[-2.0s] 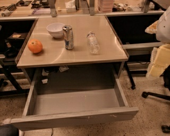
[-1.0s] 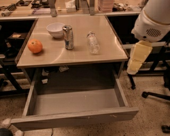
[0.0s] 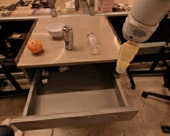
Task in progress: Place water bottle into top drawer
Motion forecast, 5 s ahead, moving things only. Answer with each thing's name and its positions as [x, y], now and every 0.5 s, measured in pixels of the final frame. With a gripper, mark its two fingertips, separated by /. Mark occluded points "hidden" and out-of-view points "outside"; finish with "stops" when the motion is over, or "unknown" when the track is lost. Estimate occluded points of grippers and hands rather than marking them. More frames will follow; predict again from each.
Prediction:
clear plastic water bottle: [93, 43] [93, 43] [93, 43] [93, 43] [93, 43] [93, 43] [93, 43] [93, 43] [93, 42] [92, 42] [90, 41]
robot gripper with yellow fingers: [120, 72]/[125, 33] [111, 63]/[119, 28] [109, 55]/[118, 24] [99, 49]/[112, 23] [90, 40]/[106, 19] [87, 41]/[106, 22] [83, 43]/[106, 27] [81, 45]/[103, 32] [79, 48]/[102, 36] [77, 49]/[98, 38] [79, 50]/[97, 40]

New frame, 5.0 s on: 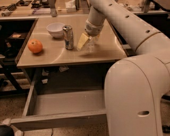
clear plastic water bottle: [90, 41] [87, 40] [85, 40] [85, 38] [90, 36] [94, 34] [96, 34] [98, 45] [99, 48] [97, 54] [93, 65]
robot gripper with yellow fingers: [79, 50]/[97, 40] [80, 50]/[94, 42] [82, 49]/[92, 44] [84, 49]/[92, 46] [90, 49]/[97, 46] [96, 49]/[103, 45] [98, 50]/[105, 46] [101, 61]/[108, 57] [103, 65]/[109, 60] [101, 73]/[107, 67] [96, 85]/[102, 78]

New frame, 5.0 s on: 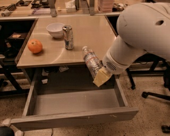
clear plastic water bottle: [93, 65] [93, 68] [87, 78] [82, 87] [79, 89] [77, 90] [76, 91] stops
robot gripper with yellow fingers: [96, 85]/[102, 78] [95, 88]/[101, 81] [88, 99]/[95, 92] [83, 107]/[89, 101] [80, 108]/[87, 103] [78, 108]/[84, 103] [77, 107]/[84, 102] [77, 105]/[84, 100] stops

